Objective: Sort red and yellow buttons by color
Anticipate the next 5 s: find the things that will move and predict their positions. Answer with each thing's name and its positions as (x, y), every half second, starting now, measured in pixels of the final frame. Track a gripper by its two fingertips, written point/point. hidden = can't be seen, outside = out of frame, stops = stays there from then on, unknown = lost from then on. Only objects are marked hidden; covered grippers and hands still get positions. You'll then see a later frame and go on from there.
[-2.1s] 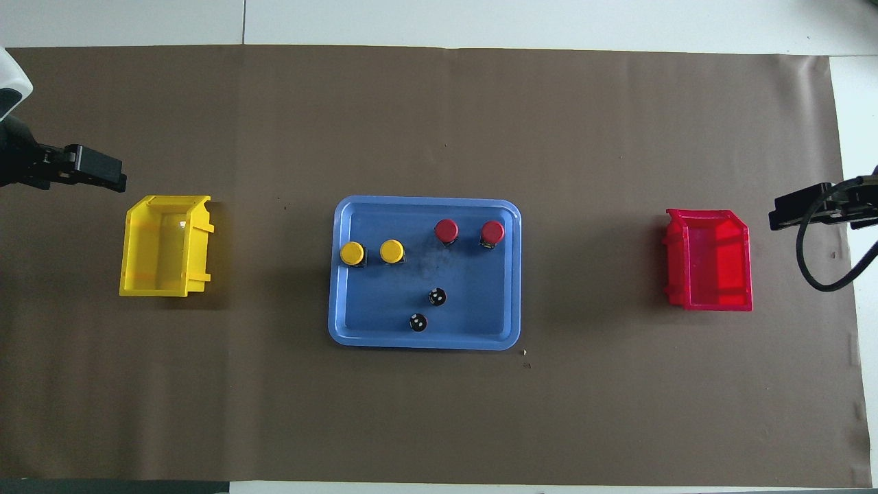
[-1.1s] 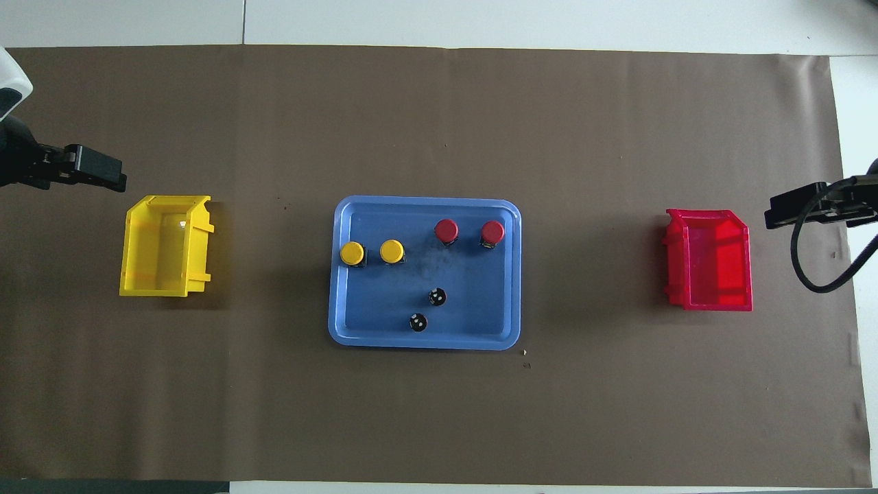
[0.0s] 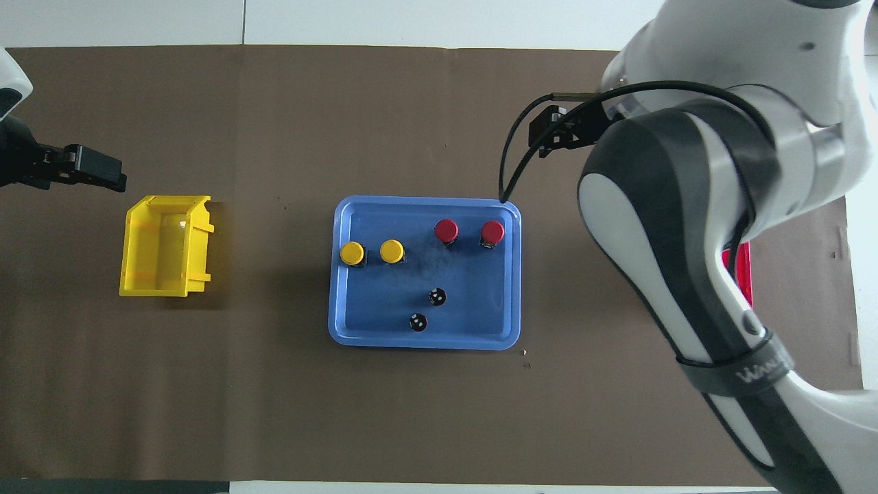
red button: (492, 233) hidden hidden hidden (536, 218) (595, 232) (705, 259) (720, 270) (712, 273) stops
yellow button: (353, 254) (353, 254) (353, 254) (353, 254) (353, 254) (353, 254) (353, 254) hidden hidden (271, 240) (147, 233)
robot's left gripper: (118, 182)/(46, 180) (118, 182)/(46, 180) (118, 182)/(46, 180) (118, 183)/(46, 181) (117, 182)/(45, 181) (251, 199)/(193, 208) (353, 231)/(310, 239) (374, 251)/(334, 257) (362, 244)/(340, 248) (297, 238)/(270, 240) (126, 227)/(99, 231)
robot's right gripper: (612, 154)/(545, 150) (522, 199)/(469, 197) (521, 219)/(479, 218) (508, 230)/(473, 230) (508, 229)/(486, 229) (675, 219)/(648, 223) (750, 263)/(727, 269) (733, 268)/(711, 274) (724, 269)/(703, 275) (721, 270)/(698, 276) (750, 249)/(710, 260)

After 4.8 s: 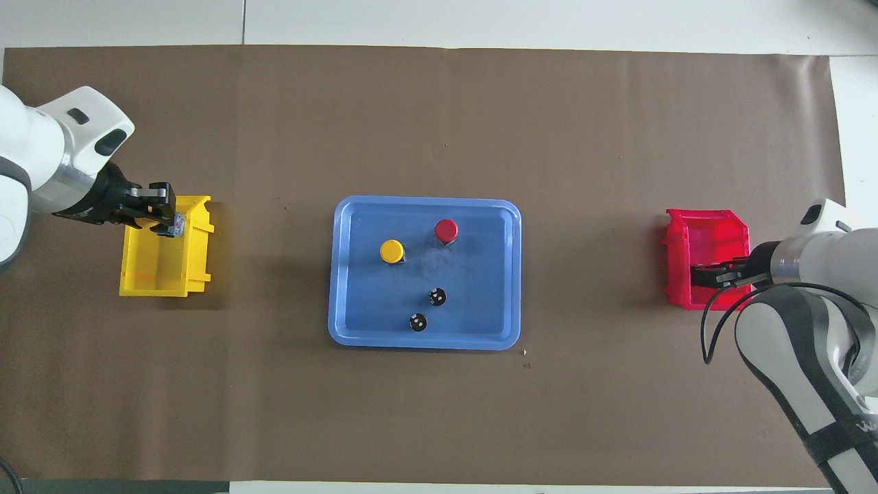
red button: (446, 231) (446, 231) (446, 231) hidden hidden hidden (528, 174) (742, 196) (720, 224) (713, 235) (709, 239)
yellow button: (162, 222) (126, 249) (154, 263) (162, 269) (162, 269) (162, 269) (162, 269) hidden hidden (162, 269) (162, 269)
robot's left gripper: (164, 218)/(137, 221) (133, 244)/(107, 248) (165, 259)/(142, 263) (175, 267)/(150, 271) (165, 253)/(130, 258) (50, 216)/outside (73, 208)/outside (296, 206)/(234, 208) (398, 232)/(345, 236) (409, 250)/(362, 255) (402, 241)/(382, 245)
robot's right gripper: (734, 262)/(699, 271) (705, 208)/(650, 218) (502, 188)/(445, 187) (471, 208)/(423, 207) (470, 221)/(425, 221) (461, 225)/(437, 225) (526, 182)/(504, 183) (760, 185)/(737, 188) (735, 210)/(714, 213) (727, 231)/(707, 234) (727, 234)/(706, 237)

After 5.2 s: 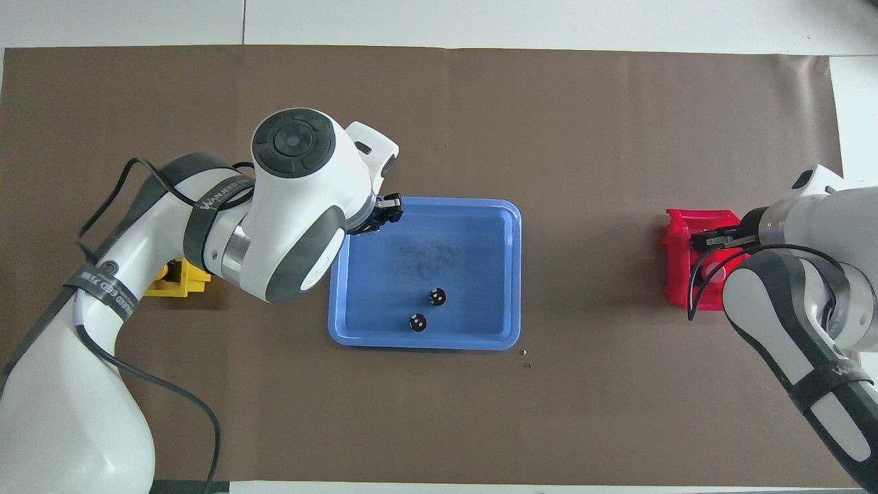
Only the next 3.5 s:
yellow button: hidden (152, 192) (160, 210) (165, 223) stops
robot's left gripper: (375, 222)/(354, 227) (200, 189)/(177, 190) (153, 207)/(132, 205) (168, 226)/(148, 225) (174, 230)/(155, 229) (176, 230)/(153, 229) (172, 222)/(142, 220) (126, 189)/(65, 185)
robot's right gripper: (721, 233)/(701, 237) (746, 226)/(698, 237) (816, 198)/(756, 211) outside/(827, 215) outside/(833, 215) outside/(847, 214) stops

